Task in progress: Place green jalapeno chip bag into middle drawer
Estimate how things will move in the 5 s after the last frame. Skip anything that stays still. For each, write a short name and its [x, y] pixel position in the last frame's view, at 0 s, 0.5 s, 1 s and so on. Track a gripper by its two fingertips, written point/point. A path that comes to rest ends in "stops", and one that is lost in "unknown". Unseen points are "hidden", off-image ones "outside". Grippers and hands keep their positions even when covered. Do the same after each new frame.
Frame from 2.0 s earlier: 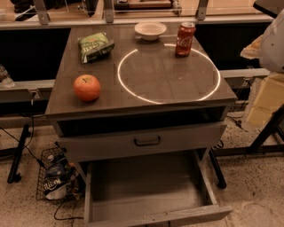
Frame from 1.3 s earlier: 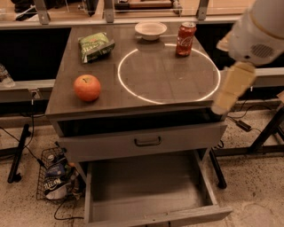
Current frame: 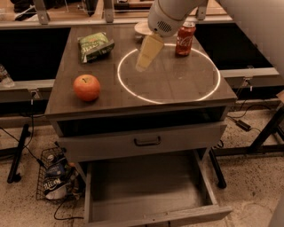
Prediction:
green jalapeno chip bag: [95, 47] [95, 47] [95, 47] [95, 48] [95, 48] [95, 47] [100, 47] [116, 42] [134, 35] [140, 30] [151, 34]
robot gripper: [140, 70]/[142, 39] [121, 65]/[127, 38] [101, 60]/[109, 36] [89, 59]/[97, 37] [86, 60]/[94, 39] [91, 55]/[95, 44] [101, 48]/[103, 43] [115, 37]/[117, 33] [131, 25]/[133, 22] [137, 19]/[138, 16] [148, 22]/[150, 18]

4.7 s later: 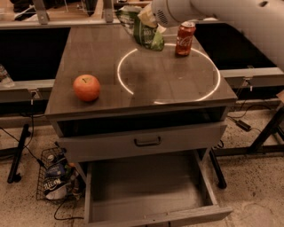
green jalapeno chip bag: [142, 28] [155, 37] [169, 45] [181, 57] [192, 77] [202, 111] [206, 155] [199, 174] [198, 177] [185, 179] [173, 180]
robot gripper: [138, 17]/[140, 14] [152, 24]/[154, 20] [166, 32]/[169, 27] [180, 43]/[182, 38] [192, 64]/[194, 59] [204, 101]/[206, 96] [207, 145]/[209, 140] [200, 165]/[202, 160] [199, 169]/[201, 164] [186, 172]/[188, 168] [175, 174]/[177, 170]

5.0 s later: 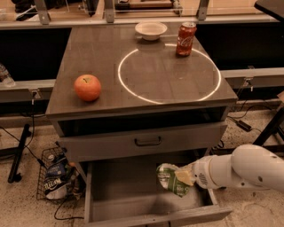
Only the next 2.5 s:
green jalapeno chip bag: [173, 180] [166, 179] [158, 179] [152, 189] [149, 197] [149, 197]
robot gripper: [175, 174]/[177, 170] [167, 174]/[169, 170] [159, 175]/[161, 171] [151, 178]/[155, 172] [149, 185]/[156, 176] [151, 189]/[158, 180]

